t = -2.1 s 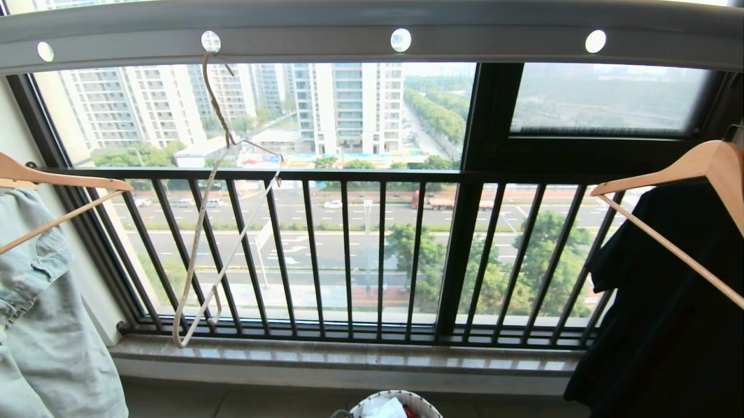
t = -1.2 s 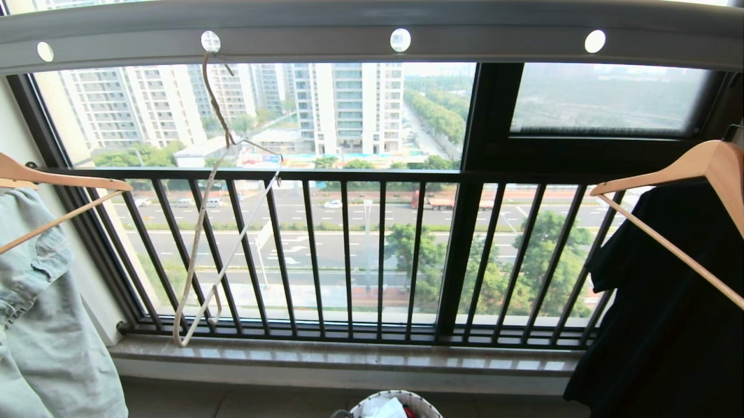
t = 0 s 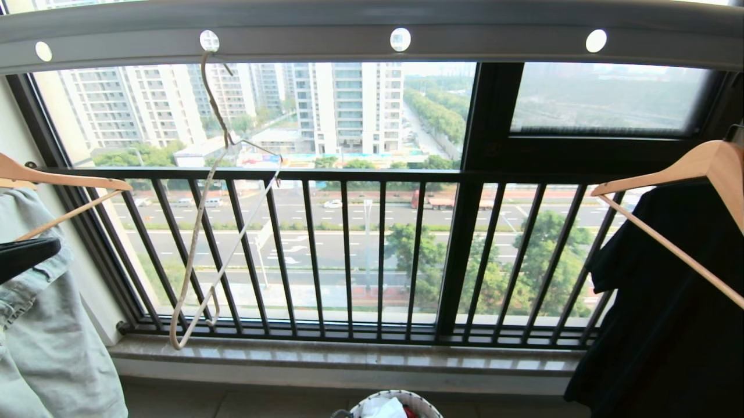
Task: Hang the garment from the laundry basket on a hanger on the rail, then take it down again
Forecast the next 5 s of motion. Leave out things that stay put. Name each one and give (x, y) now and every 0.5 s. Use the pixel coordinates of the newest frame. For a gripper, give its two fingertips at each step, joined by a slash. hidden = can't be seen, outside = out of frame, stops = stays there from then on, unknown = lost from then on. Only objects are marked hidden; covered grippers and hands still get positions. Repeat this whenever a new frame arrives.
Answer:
beige wire hanger: (226, 207) (226, 207) (226, 207) (226, 207) (226, 207) (227, 202) (231, 192) (235, 182) (216, 207) (191, 242) (176, 274)
robot's left gripper: (63, 241)/(66, 242) (117, 230)/(120, 230) (120, 205)/(169, 204) (168, 194)/(241, 189) (181, 204)/(262, 202) (193, 198)/(267, 195) (224, 199)/(236, 199) (219, 191)/(225, 191) (180, 177)/(187, 177) (114, 210)/(122, 209) (158, 317)/(164, 320)

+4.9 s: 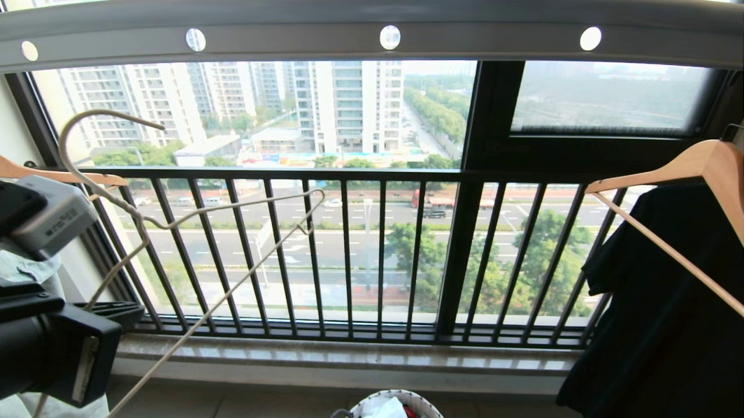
beige wire hanger: (169, 272) (228, 289) (273, 308) (294, 330) stops
white shirt: (384, 410) (384, 410) (384, 410) (384, 410) (384, 410) (384, 408) (383, 406) (383, 403) (382, 398) (382, 392) (382, 385)
robot's left gripper: (141, 303)/(148, 305) (226, 322)/(230, 325) (268, 306)/(271, 308) (278, 339)/(281, 342) stops

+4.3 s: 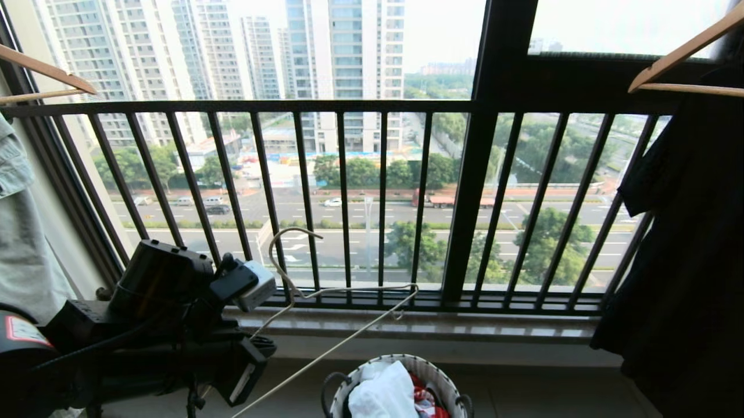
beige wire hanger: (298, 331) (298, 332) (298, 333) (298, 333) (298, 332) (297, 331) (295, 329) (293, 326) (292, 324) (292, 324) (287, 318)
white shirt: (382, 395) (382, 388) (382, 381) (381, 376) (381, 374) (380, 373) (380, 368) (381, 361) (381, 354) (381, 349) (382, 345)

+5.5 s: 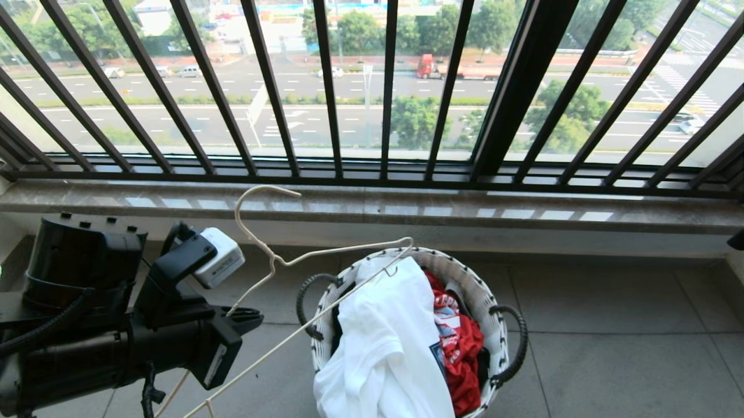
beige wire hanger: (273, 298) (260, 279) (245, 259) (232, 238) (220, 224) stops
robot's left gripper: (261, 313)/(264, 317) (248, 293)/(252, 296) (240, 276)/(243, 279) (233, 258)/(237, 260) (213, 238)/(217, 240) (212, 239)/(216, 241) (212, 241)/(217, 243) stops
robot's right gripper: outside outside (676, 370)/(677, 370) (477, 345)/(477, 344) (406, 376)/(415, 359) (372, 379)/(396, 335) (385, 374)/(413, 325) (392, 356)/(423, 310) (393, 363)/(423, 315) (381, 360)/(413, 312) (377, 347)/(412, 300)

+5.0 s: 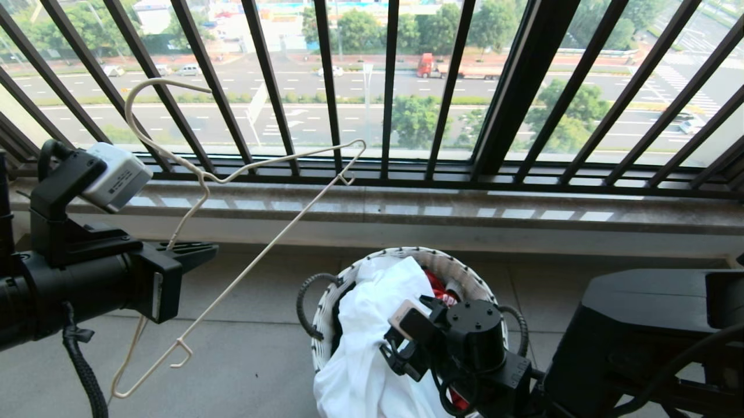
beige wire hanger: (217, 226) (222, 231) (223, 233) (223, 233) (224, 234) (230, 239) (228, 235) (222, 225) (220, 222) (216, 217) (205, 205)
white shirt: (382, 345) (382, 345) (382, 345) (382, 345) (381, 346) (379, 348) (377, 346) (379, 331) (387, 316) (395, 307) (397, 307)
robot's left gripper: (213, 245)/(217, 247) (218, 251)/(223, 253) (218, 251)/(223, 253) (219, 252)/(223, 254) (219, 252)/(224, 254) (225, 256)/(230, 259) (224, 257)/(228, 260) (218, 251)/(222, 254) (216, 250)/(220, 253) (214, 249)/(219, 252) (204, 227)/(209, 230)
robot's right gripper: (377, 347)/(412, 300) (372, 353)/(406, 306) (361, 358)/(397, 311) (359, 353)/(391, 311) (369, 317)/(374, 311) (372, 293)/(373, 292) (380, 268)/(381, 268) (398, 229)/(399, 228) (422, 196)/(423, 196) (428, 180)/(429, 179) (428, 182)/(430, 182)

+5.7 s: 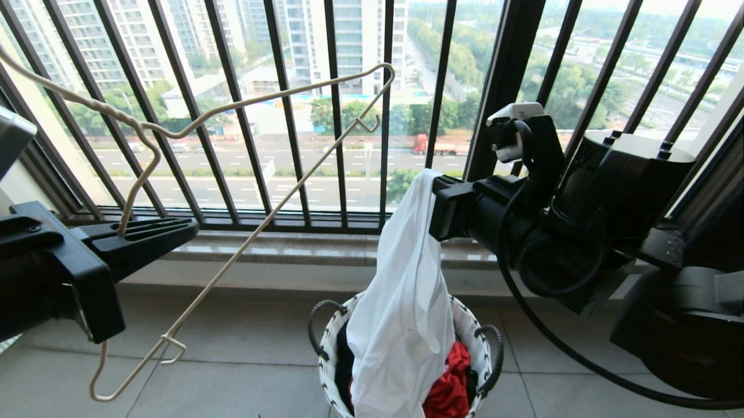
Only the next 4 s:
beige wire hanger: (188, 186) (190, 188) (200, 226) (239, 294) (253, 303) (260, 286) (273, 287) (278, 273) (275, 292)
robot's left gripper: (192, 221)/(196, 223) (192, 222)/(197, 225) (199, 244)/(204, 247) (207, 312)/(211, 317) (221, 318)/(225, 323) (230, 305)/(234, 309) (244, 298)/(248, 302) (253, 287)/(257, 290) (239, 319)/(243, 322)
robot's right gripper: (425, 180)/(426, 180) (424, 183)/(425, 182) (430, 179)/(431, 179) (439, 170)/(440, 170) (441, 156)/(442, 156) (430, 157)/(432, 157) (430, 153)/(431, 153) (431, 151)/(432, 151) (435, 149)/(436, 149)

